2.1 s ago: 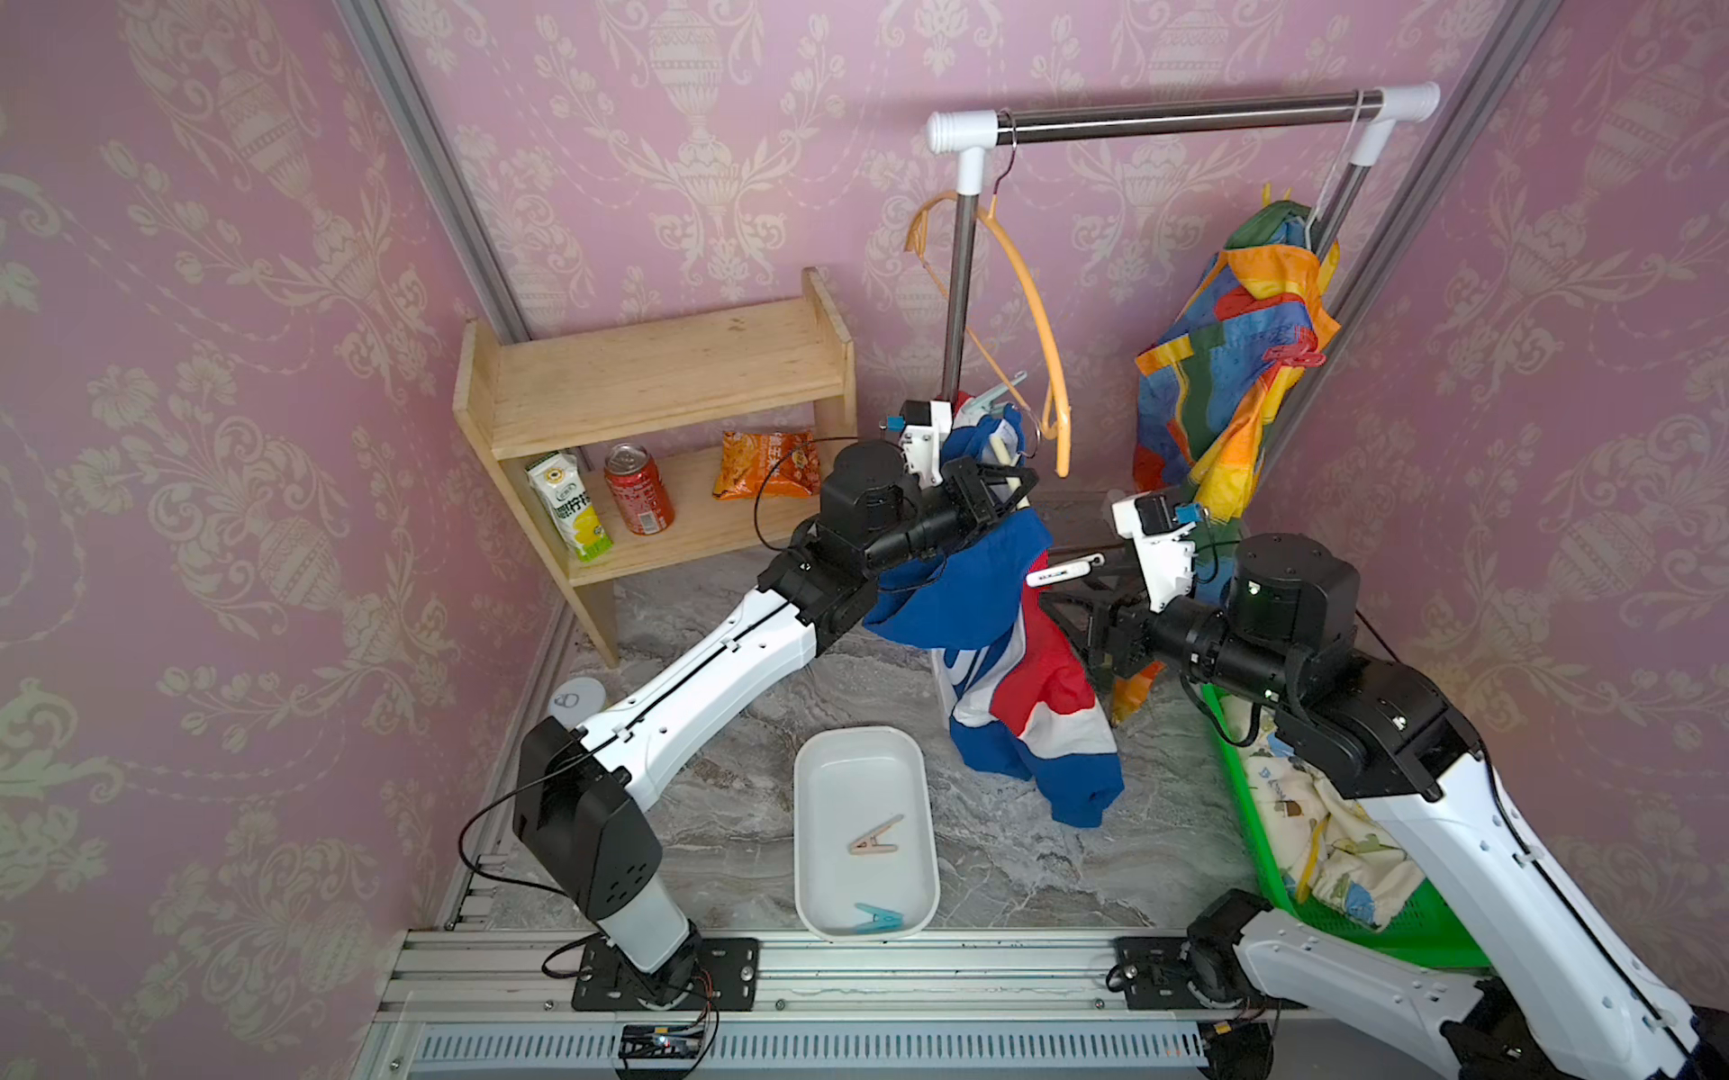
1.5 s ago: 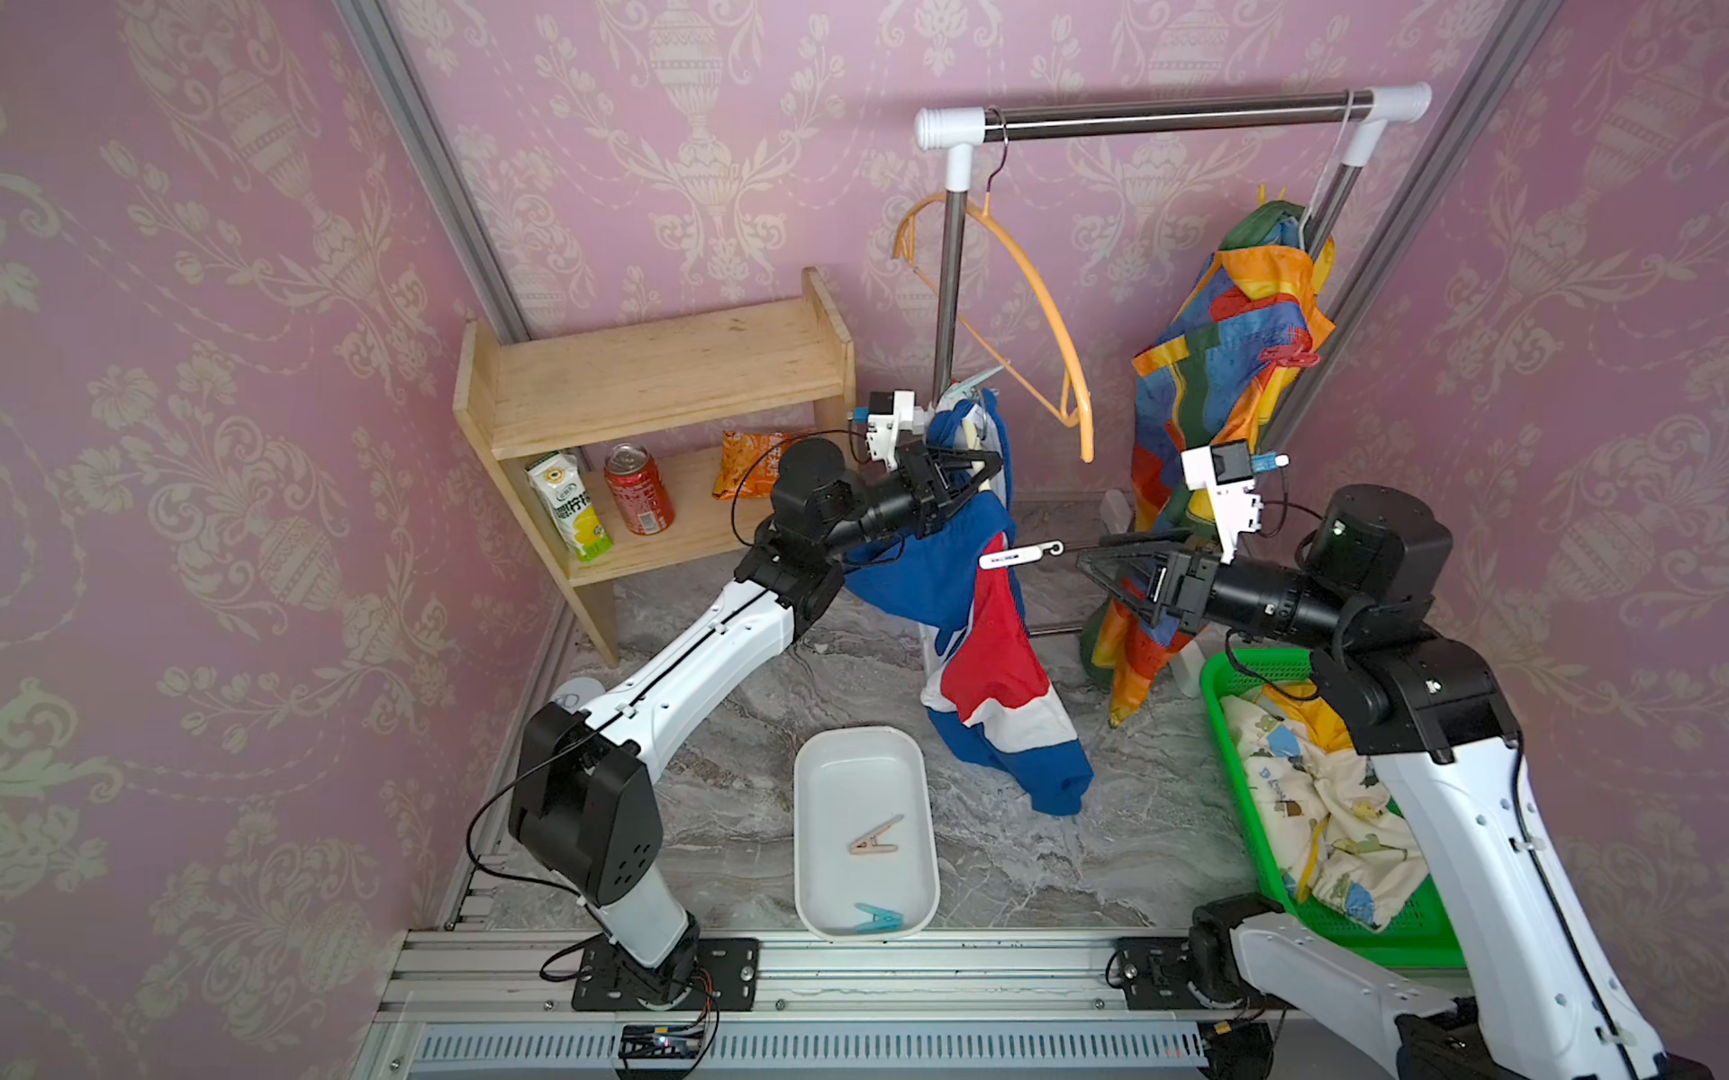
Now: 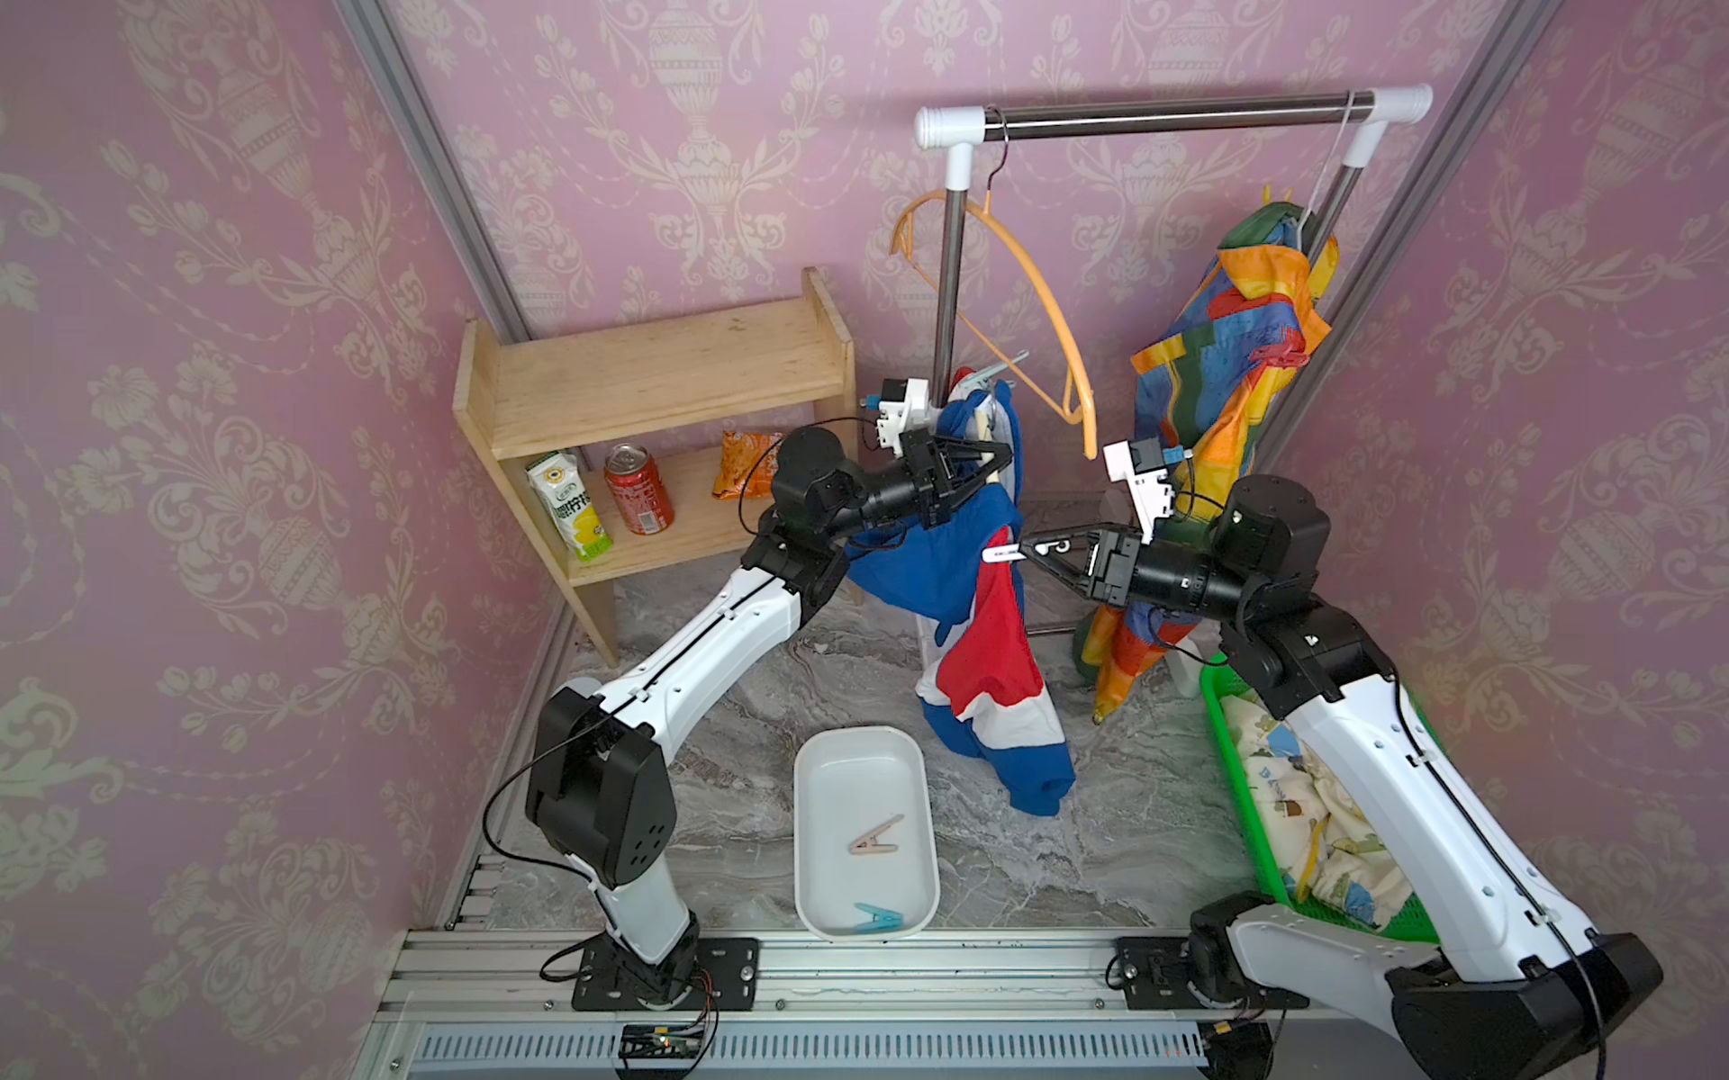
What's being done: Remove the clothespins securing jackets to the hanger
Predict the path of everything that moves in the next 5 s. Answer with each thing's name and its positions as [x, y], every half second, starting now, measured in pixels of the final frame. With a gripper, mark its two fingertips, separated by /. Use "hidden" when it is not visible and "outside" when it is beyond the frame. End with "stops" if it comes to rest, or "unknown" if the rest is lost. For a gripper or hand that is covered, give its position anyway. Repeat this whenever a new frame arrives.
white clothespin: [1024, 548] [1027, 553] [1038, 611] [905, 786] [874, 839] [839, 848] [824, 848] stops
mint green clothespin: [994, 373] [994, 373] [998, 370] [1003, 363] [1006, 358] [1011, 368] [1022, 401] [1038, 445] [1055, 455] [1043, 474] [1043, 482]
blue, red and white jacket: [970, 602] [967, 605] [968, 600] [970, 585] [969, 584] [967, 591] [967, 605] [967, 624] [972, 624] [973, 633] [975, 638]
cream hanger: [983, 486] [983, 486] [987, 483] [996, 475] [994, 472] [996, 482] [998, 512] [999, 551] [1006, 558] [1010, 571] [1010, 579]
robot's left gripper: [1008, 455]/[1009, 451] [1010, 456]/[1011, 453] [1012, 451]/[1014, 447] [1021, 444]/[1022, 440] [1017, 444]/[1018, 441] [1019, 450]/[1021, 446] [1014, 513]/[1016, 510] [1017, 551]/[1019, 549] [1026, 558]/[1027, 557] [1031, 572]/[1033, 571] [1030, 582]/[1031, 581]
robot's right gripper: [1022, 546]/[1028, 542] [1027, 547]/[1031, 545] [1063, 581]/[1068, 576] [904, 790]/[910, 781] [857, 825]/[877, 799] [886, 733]/[914, 699] [1094, 559]/[1136, 554] [1076, 500]/[1085, 524] [1072, 472]/[1067, 501] [1063, 470]/[1059, 497] [1056, 466]/[1054, 480]

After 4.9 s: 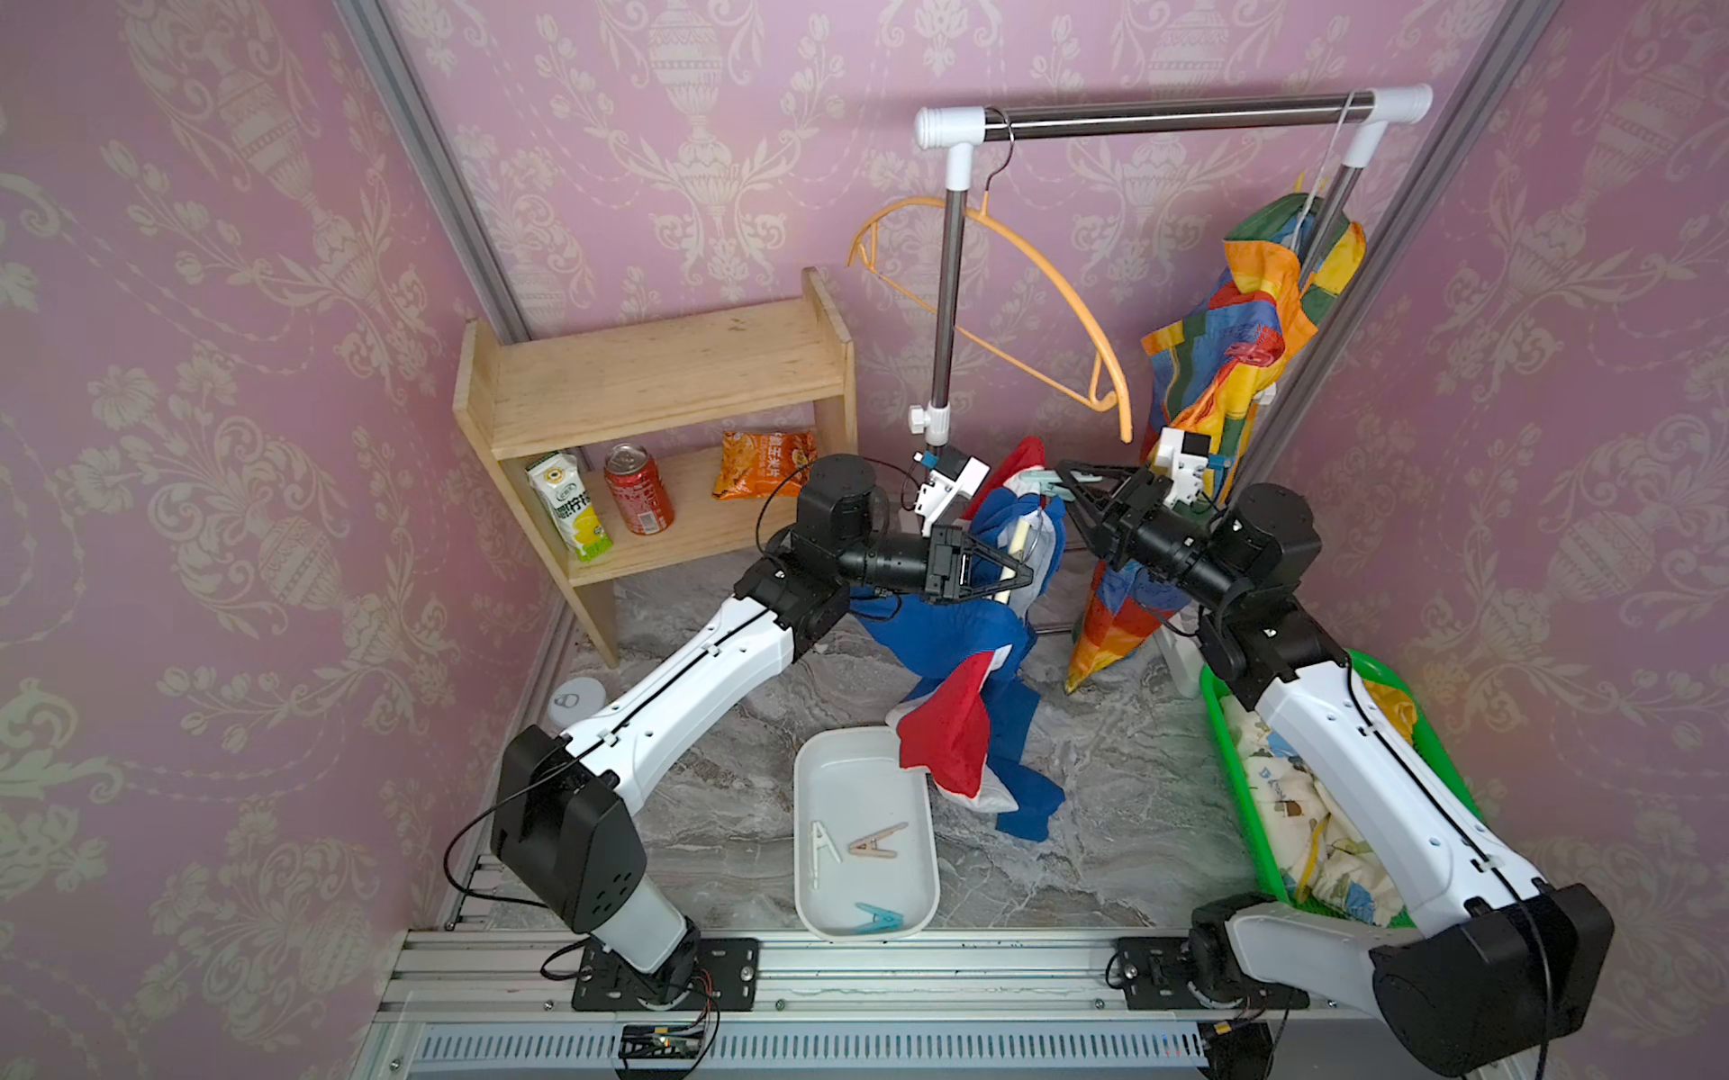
mint green clothespin: [1043, 481] [1043, 489] [1046, 497] [1110, 478] [1105, 586] [900, 813] [873, 875] [864, 903] stops
pink clothespin: [875, 842] [875, 842] [875, 842] [875, 842] [875, 842] [875, 842] [875, 832] [877, 811] stops
blue, red and white jacket: [975, 637] [973, 643] [970, 648] [970, 645] [978, 602] [978, 594] [975, 589] [974, 607] [974, 627] [973, 648] [995, 642]
cream hanger: [1010, 578] [1010, 583] [1008, 589] [1008, 589] [1013, 513] [1013, 497] [1010, 491] [1013, 508] [1016, 527] [1019, 545] [1019, 565]
robot's left gripper: [1030, 579]/[1032, 579] [1027, 586]/[1029, 585] [1024, 593]/[1026, 593] [1024, 590]/[1026, 590] [1032, 499]/[1035, 498] [1033, 481]/[1036, 479] [1029, 475]/[1032, 473] [1031, 485]/[1034, 483] [1038, 521]/[1040, 520] [1040, 544]/[1042, 543] [1043, 565]/[1046, 565]
robot's right gripper: [1060, 467]/[1058, 484] [1053, 469]/[1051, 482] [1060, 476]/[1058, 486] [1113, 456]/[1113, 465] [1090, 566]/[1093, 567] [880, 790]/[891, 782] [854, 800]/[885, 772] [992, 674]/[1033, 647] [1045, 563]/[1113, 551] [1029, 515]/[1096, 503] [1102, 459]/[1107, 459]

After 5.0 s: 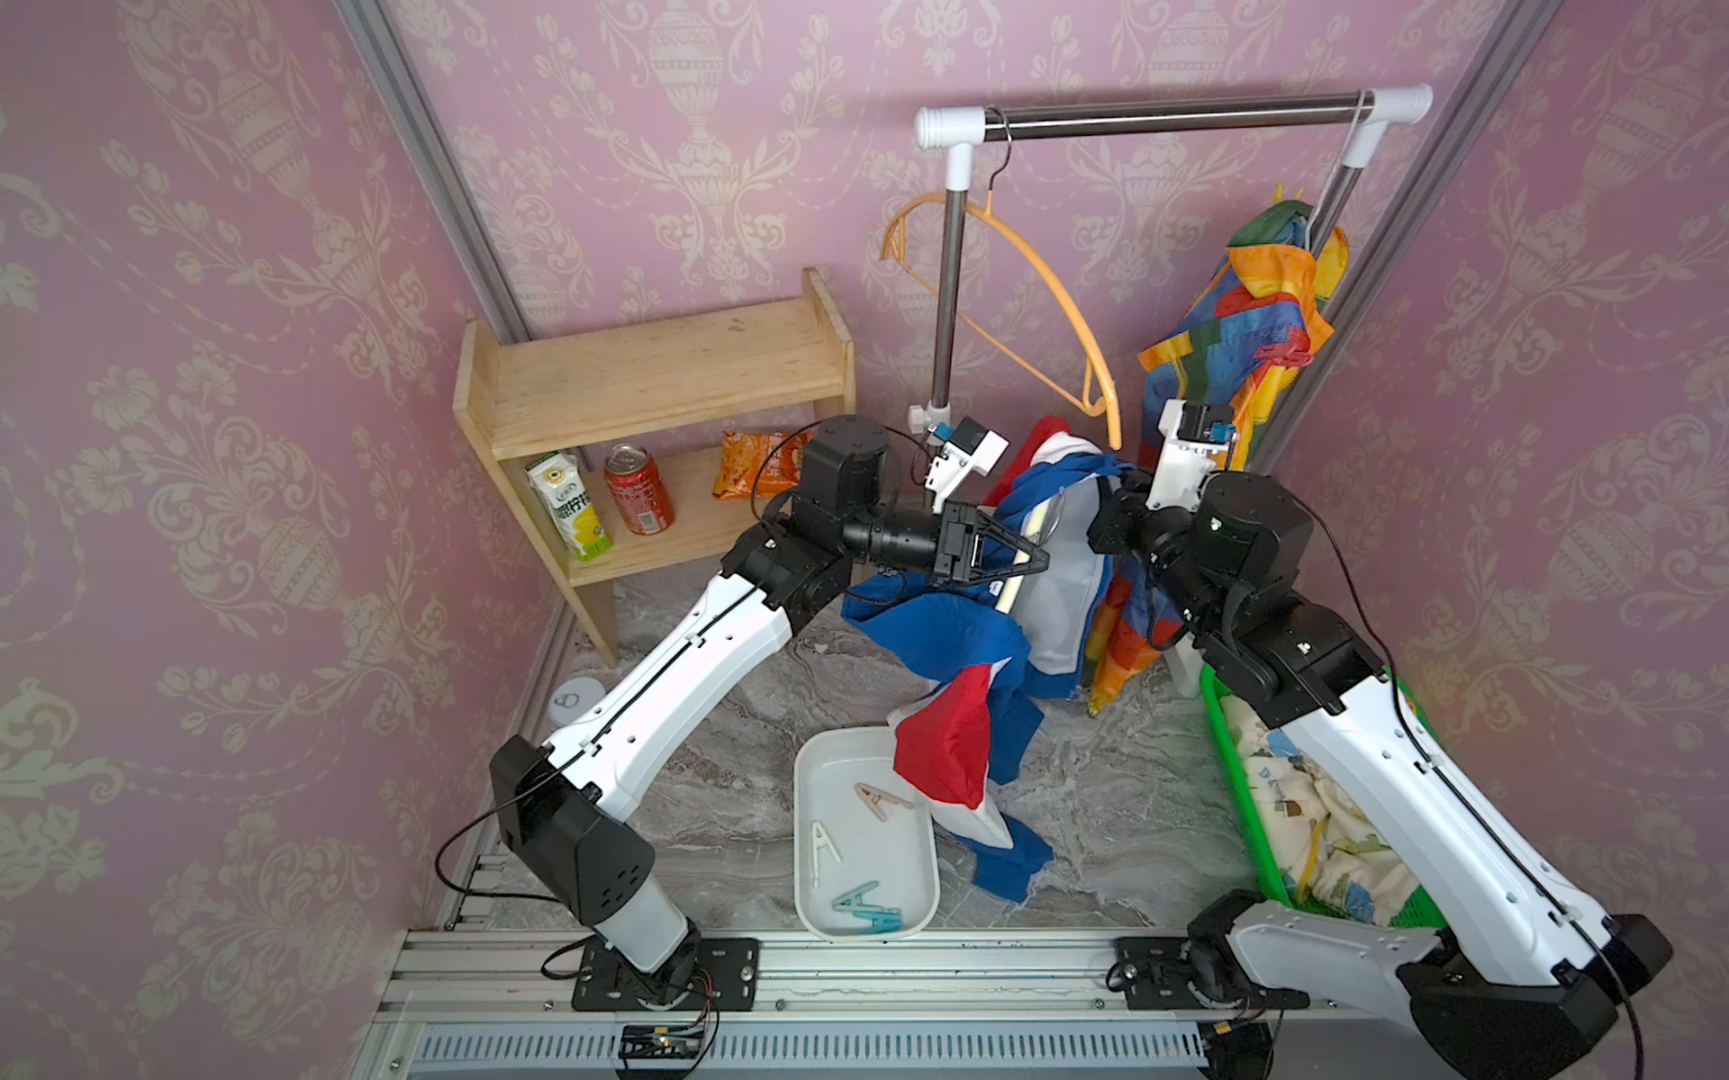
blue, red and white jacket: [994, 643] [1003, 638] [1009, 641] [1006, 647] [995, 656] [998, 679] [1026, 670] [1200, 611] [1237, 588] [1235, 631] [1348, 636]
cream hanger: [1019, 564] [1025, 579] [1031, 587] [1034, 585] [1035, 577] [1035, 544] [1040, 504] [1051, 488] [1050, 484] [1074, 418] [1083, 400]
robot's left gripper: [1044, 564]/[1046, 563] [1047, 586]/[1049, 586] [1053, 609]/[1056, 608] [1056, 597]/[1058, 597] [1059, 590]/[1061, 590] [1059, 552]/[1060, 553] [1069, 503]/[1070, 504] [1071, 501]/[1072, 502] [1072, 494]/[1073, 495] [1098, 420]/[1097, 422] [1100, 414]/[1098, 416]
robot's right gripper: [1101, 460]/[1107, 460] [1126, 399]/[1127, 399] [1113, 399]/[1114, 399] [1122, 404]/[1122, 404] [1098, 441]/[1099, 441] [1104, 463]/[1104, 463] [1139, 445]/[1140, 445] [1406, 351]/[1407, 351] [1521, 298]/[1523, 298] [1464, 395]/[1466, 395] outside

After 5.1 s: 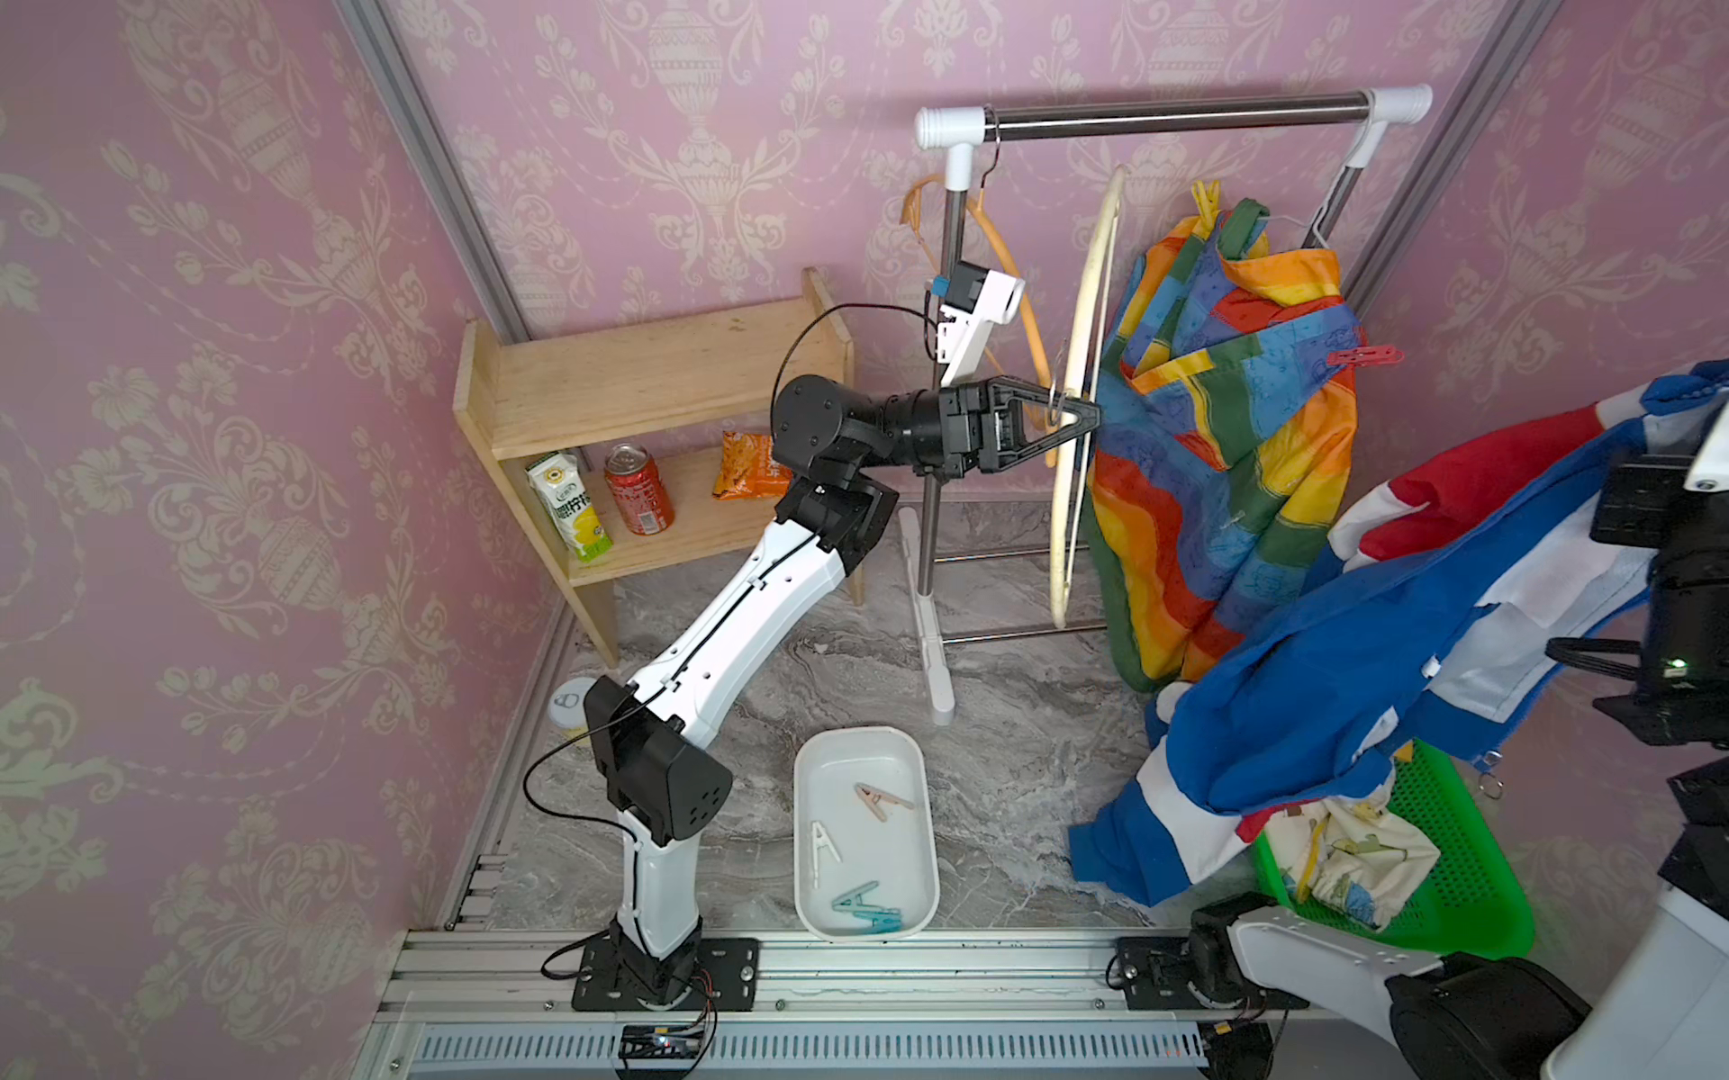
blue, red and white jacket: [1389, 632] [1288, 747] [1269, 766] [1244, 773] [1247, 779] [1255, 776] [1259, 774] [1263, 769] [1267, 767] [1268, 766] [1269, 753]
cream hanger: [1083, 402] [1088, 412] [1095, 401] [1093, 369] [1074, 349] [1068, 341] [1073, 347] [1095, 371] [1096, 363] [1091, 355] [1088, 350]
robot's left gripper: [1100, 415]/[1098, 416] [1105, 430]/[1104, 431] [1113, 405]/[1110, 407] [1102, 391]/[1099, 392] [1081, 380]/[1078, 383] [1073, 379]/[1070, 382] [1078, 381]/[1075, 383] [1107, 395]/[1104, 397] [1111, 386]/[1109, 387] [1104, 381]/[1102, 383] [1099, 378]/[1097, 379]
robot's right gripper: outside [1518, 477]/[1519, 477] [1410, 632]/[1411, 632] [1290, 727]/[1291, 728] [1284, 734]/[1292, 744] [1353, 646]/[1406, 721] [1219, 647]/[1275, 704] [1099, 810]/[1167, 848] [1090, 830]/[1149, 877] [1100, 839]/[1159, 868] [1133, 834]/[1134, 835]

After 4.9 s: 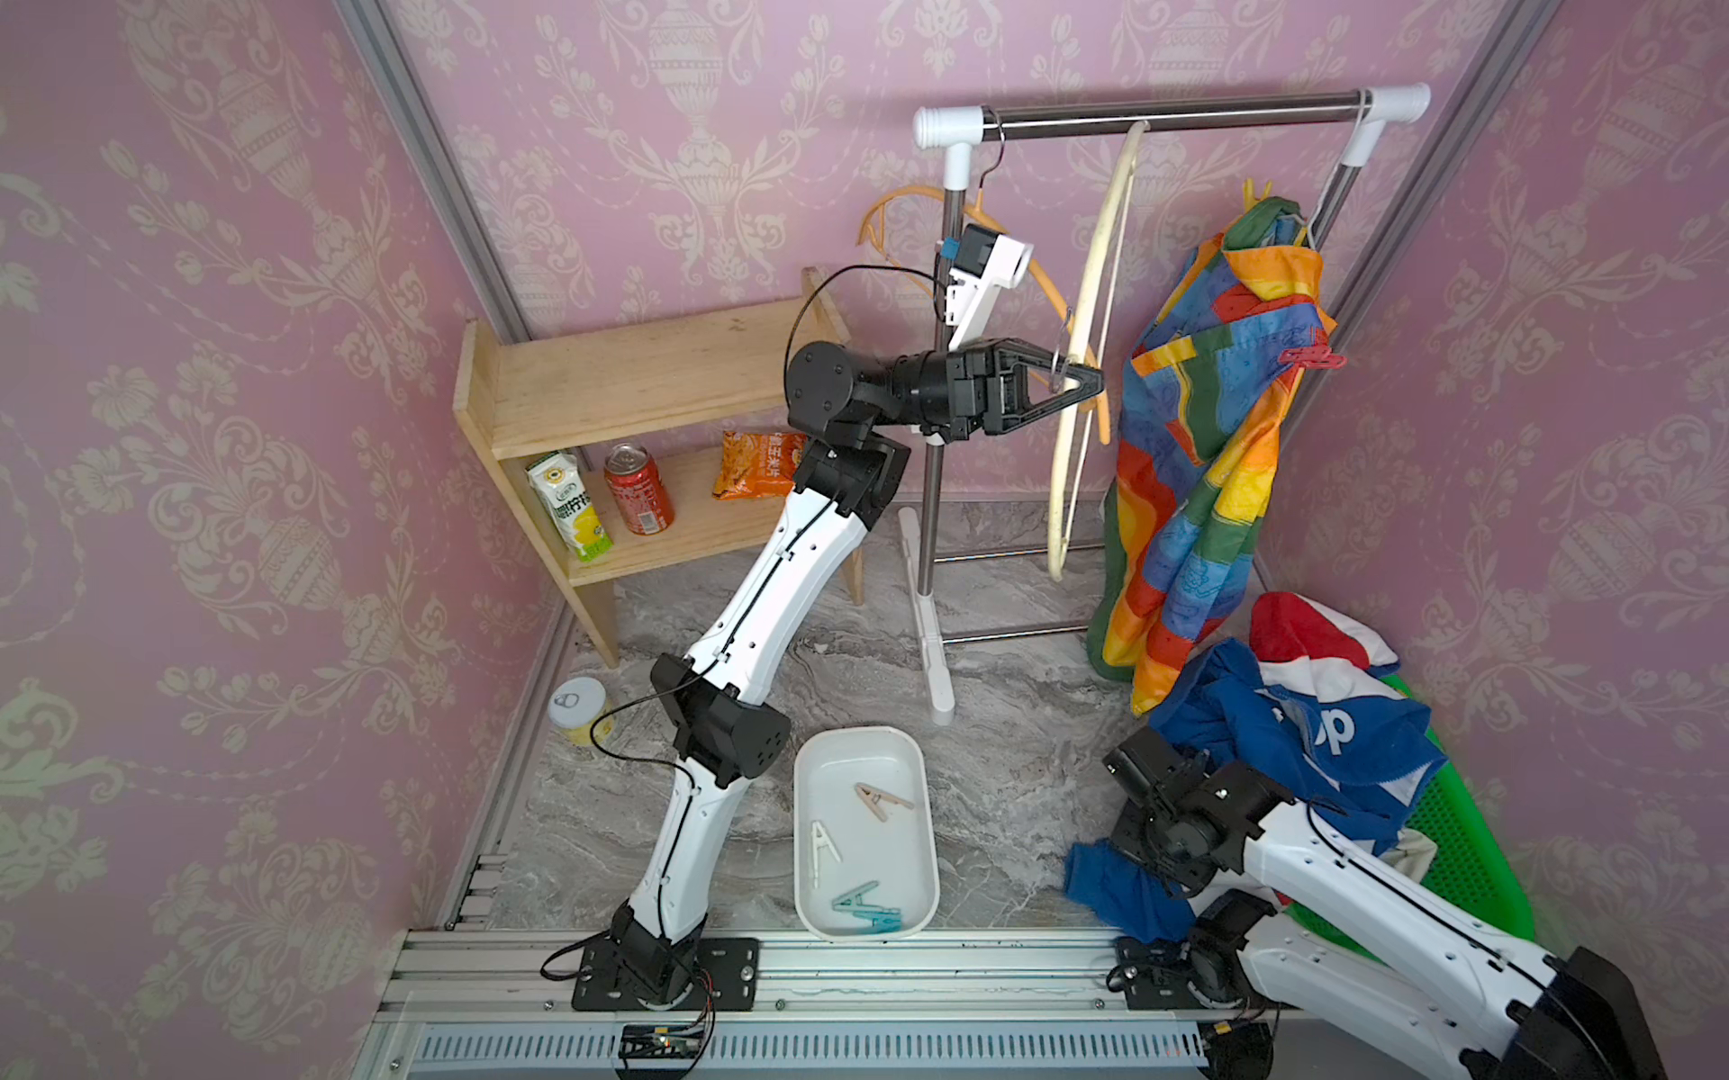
blue, red and white jacket: [1270, 761] [1264, 718] [1282, 734] [1286, 737] [1287, 738] [1291, 742] [1291, 742] [1294, 742] [1312, 752] [1352, 775] [1379, 791]
cream hanger: [1089, 351] [1083, 346] [1073, 336] [1048, 325] [1036, 318] stops
robot's left gripper: [1099, 378]/[1097, 379] [1094, 373]/[1092, 375] [1086, 367]/[1084, 369] [1058, 351]/[1056, 353] [1044, 345]/[1042, 347] stops
robot's right gripper: [1131, 843]/[1132, 844] [1217, 630]/[1217, 631] [1374, 742]/[1374, 742] [1330, 785]/[1331, 786] [1344, 772]/[1373, 815] [1349, 608]/[1410, 682] [1144, 743]/[1203, 802] [1162, 745]/[1213, 807] [1194, 760]/[1194, 760] [1318, 688]/[1319, 690] [1351, 765]/[1352, 767]

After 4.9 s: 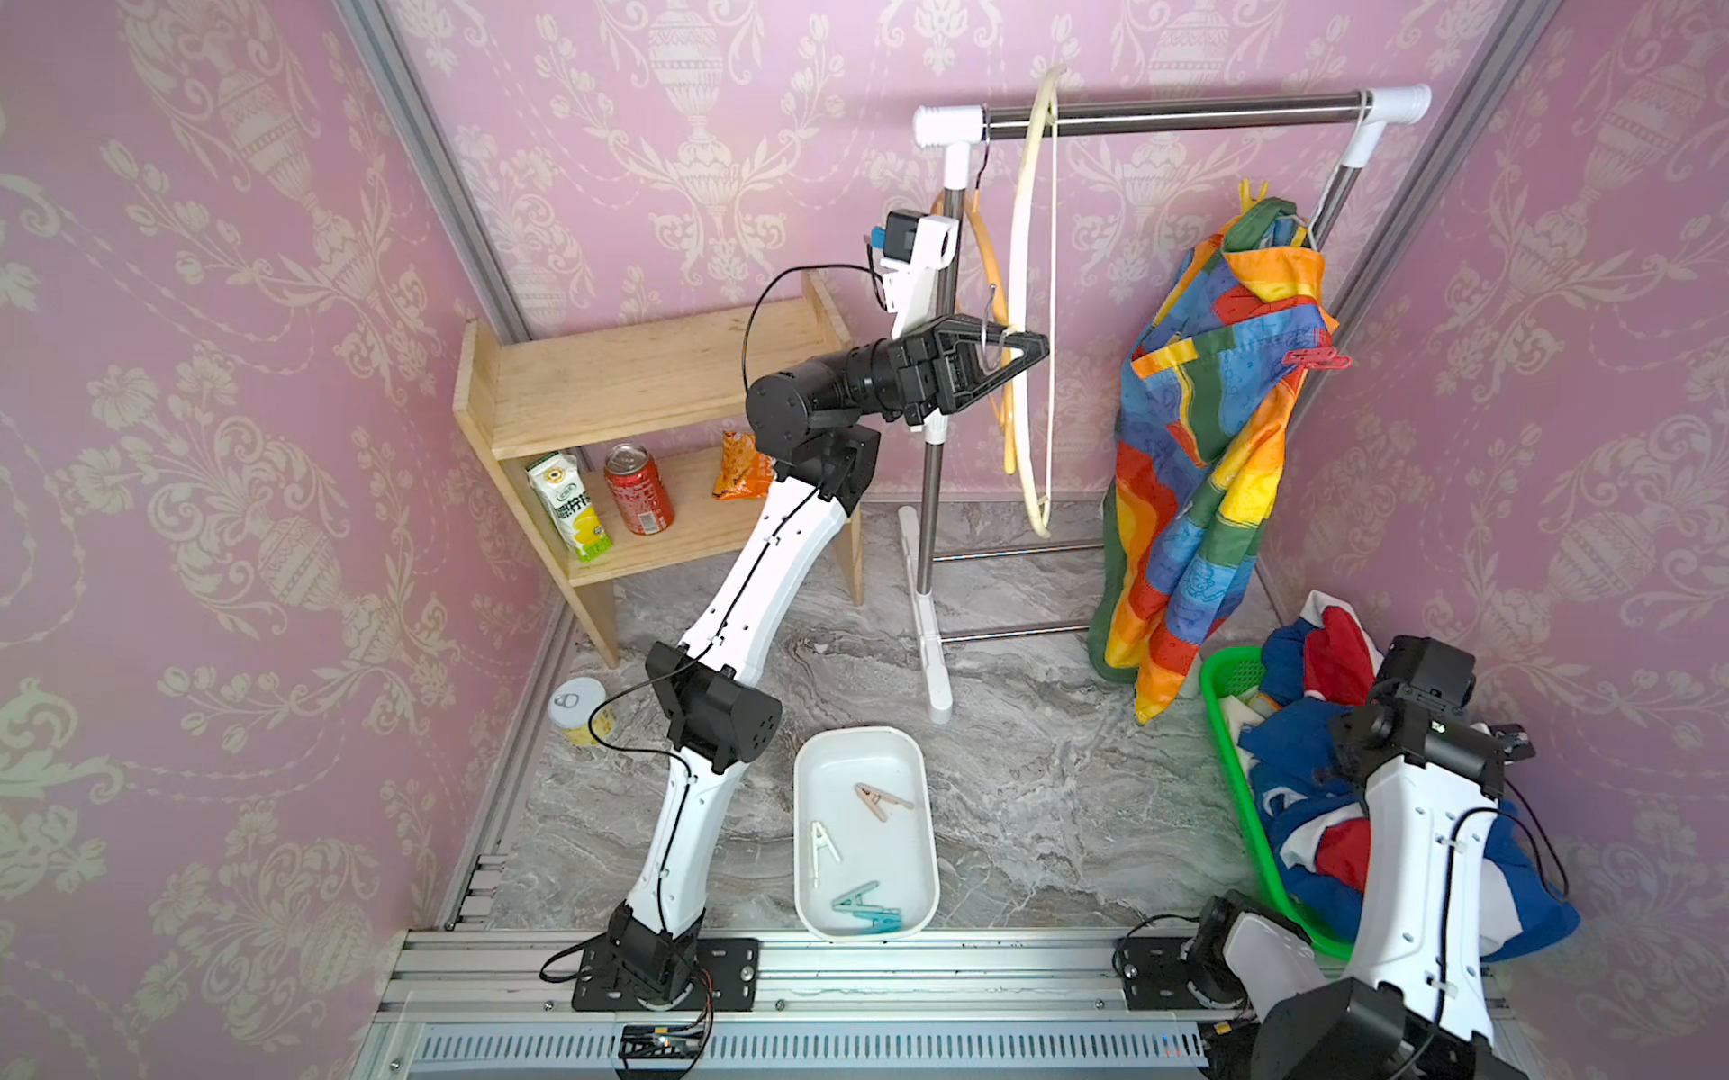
blue, red and white jacket: [1383, 794] [1364, 780] [1344, 767] stops
cream hanger: [1032, 308] [1030, 308] [1027, 308] [1047, 334] [1071, 368] [1091, 392] [1087, 380] [1083, 373] [1083, 386] [1098, 403] [1086, 369]
robot's left gripper: [1043, 342]/[1040, 345] [1038, 340]/[1035, 343] [1038, 340]/[1035, 342] [1077, 359]/[1075, 360] [1111, 461]/[1116, 464] [1137, 420]/[1141, 423] [1133, 357]/[1138, 357] [1128, 355]/[1133, 354] [1133, 361]/[1138, 359] [1131, 368]/[1153, 359] [1098, 350]/[1160, 349]
robot's right gripper: [1373, 761]/[1374, 763] [1268, 722]/[1269, 724] [1258, 664]/[1301, 727] [1367, 539]/[1420, 604] [1245, 490]/[1296, 517] [1109, 565]/[1156, 548] [1067, 592]/[1129, 577] [1080, 531]/[1132, 523] [1093, 537]/[1106, 534] [1102, 541]/[1110, 539] [1103, 491]/[1113, 489]

